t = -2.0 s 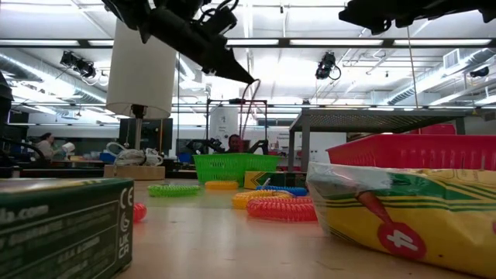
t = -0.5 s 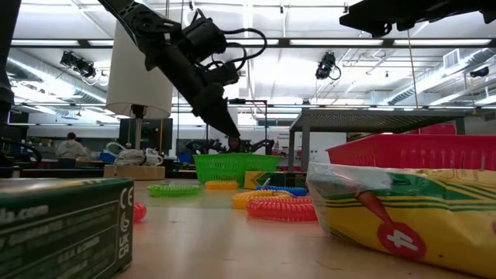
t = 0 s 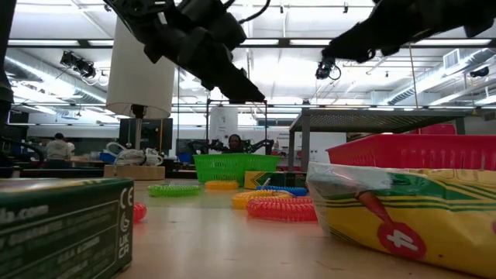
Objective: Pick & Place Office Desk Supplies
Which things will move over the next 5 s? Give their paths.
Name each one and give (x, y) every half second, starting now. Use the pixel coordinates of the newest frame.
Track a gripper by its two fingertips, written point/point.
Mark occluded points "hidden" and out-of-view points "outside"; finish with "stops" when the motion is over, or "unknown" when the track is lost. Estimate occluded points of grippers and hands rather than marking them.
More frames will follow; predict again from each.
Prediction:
blue coil keychain: (281, 191) (281, 191) (281, 191) (281, 191) (281, 191) (279, 191) (276, 185) (275, 154) (273, 123) (315, 100) (377, 94)
red plastic basket: (425, 166) (425, 166) (425, 166) (431, 165) (435, 165) (438, 158) (441, 150) (438, 155) (436, 160) stops
robot's left gripper: (263, 98)/(255, 90) (262, 57)/(251, 47) (232, 28)/(224, 19) (217, 36)/(212, 30) (194, 38)/(189, 29) (192, 36)/(187, 28) (193, 32)/(188, 23) stops
robot's right gripper: (328, 45)/(320, 53) (295, 102)/(288, 106) (279, 144)/(265, 145) (275, 183)/(261, 176) (277, 181)/(261, 173) (271, 178)/(258, 170) (266, 205)/(252, 194) (250, 190)/(249, 189) (245, 130)/(245, 130) (304, 71)/(304, 71) (370, 122)/(370, 122)

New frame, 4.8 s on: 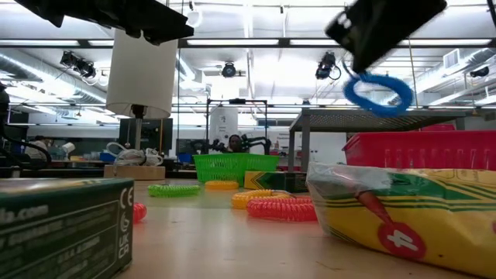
yellow-orange coil keychain: (263, 199) (263, 199) (263, 199) (263, 199) (263, 199) (269, 199) (272, 200) stops
robot's left gripper: (194, 31)/(187, 22) (194, 31)/(187, 22) (194, 31)/(187, 23) (195, 31)/(187, 23) (195, 30)/(188, 21) (195, 29)/(188, 20) (195, 29)/(188, 21) (195, 29)/(188, 21) (196, 31)/(188, 23) (198, 38)/(191, 31) (198, 38)/(191, 31)
robot's right gripper: (357, 74)/(357, 74) (366, 138)/(358, 140) (343, 99)/(321, 109) (274, 134)/(261, 137) (270, 179)/(255, 179) (269, 202)/(256, 194) (259, 194)/(259, 193) (252, 95)/(252, 95) (287, 143)/(282, 142) (328, 178)/(293, 169) (325, 179)/(295, 170)

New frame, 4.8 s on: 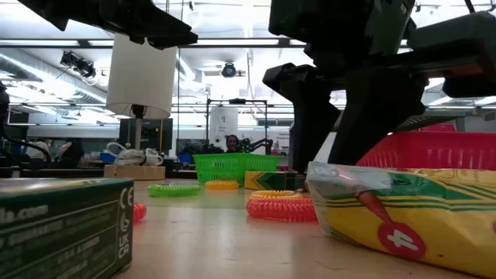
red coil keychain: (286, 208) (277, 207) (268, 206) (259, 161) (336, 113) hidden hidden hidden hidden hidden hidden
robot's right gripper: (328, 179)/(297, 170) (320, 195)/(289, 184) (312, 204)/(302, 200) (281, 142)/(281, 142) (356, 80)/(356, 80) (431, 135)/(429, 134) (442, 148)/(407, 139) (331, 96)/(308, 96) (288, 157)/(263, 158) (291, 205)/(268, 197) (284, 216)/(273, 212)

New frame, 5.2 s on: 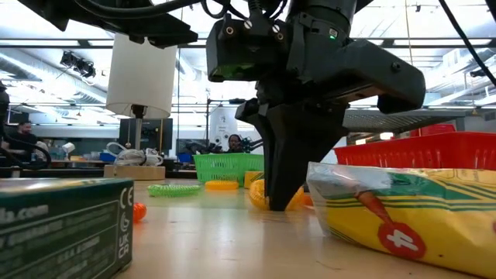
yellow-orange coil keychain: (277, 195) (284, 133) hidden hidden hidden hidden hidden hidden hidden hidden hidden
red coil keychain: hidden hidden hidden hidden hidden hidden hidden hidden hidden (342, 153) (337, 89)
robot's right gripper: (279, 214)/(277, 213) (275, 134)/(275, 134) (355, 98)/(355, 98) (415, 155)/(414, 155) (427, 164)/(400, 160) (383, 92)/(353, 101) (420, 154)/(371, 152) (449, 230)/(385, 212) (387, 219)/(379, 215) (348, 145)/(347, 145) (415, 98)/(414, 98)

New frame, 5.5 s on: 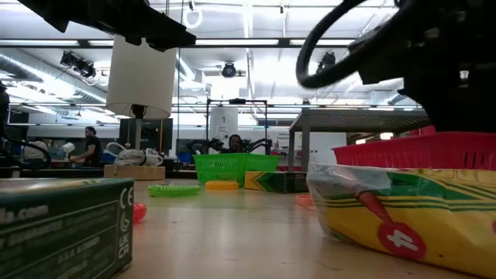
green coil keychain: (174, 190) (174, 190) (174, 190) (176, 190) (178, 190) (174, 176) (171, 78) hidden hidden hidden (170, 1)
robot's left gripper: (196, 39)/(185, 31) (186, 47)/(169, 35) (163, 138)/(134, 129) (172, 186)/(140, 194) (180, 193)/(162, 203) (169, 189)/(168, 189) (170, 79)/(169, 79) outside outside outside outside
robot's right gripper: (472, 168)/(460, 165) (413, 146)/(380, 133) (303, 87)/(298, 70) (290, 74)/(291, 56) (292, 72)/(294, 54) (298, 59)/(302, 43) (297, 17)/(306, 5) outside outside outside outside

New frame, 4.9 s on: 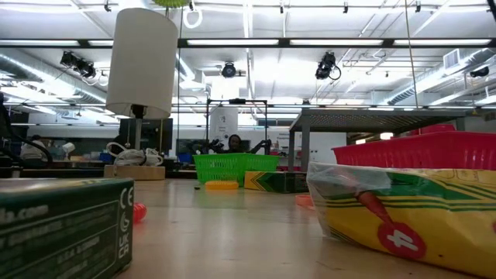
green coil keychain: (171, 1) (165, 4) (163, 3) (177, 13) (255, 64) (348, 105) (395, 110) hidden hidden hidden hidden
robot's left gripper: outside outside outside outside outside outside outside outside (83, 128)/outside (104, 197)/(38, 210) (89, 212)/(78, 216)
robot's right gripper: outside outside outside outside (203, 24)/(204, 24) (370, 96)/(369, 96) (404, 101)/(392, 100) (305, 74)/(292, 80) outside outside outside/(203, 2)

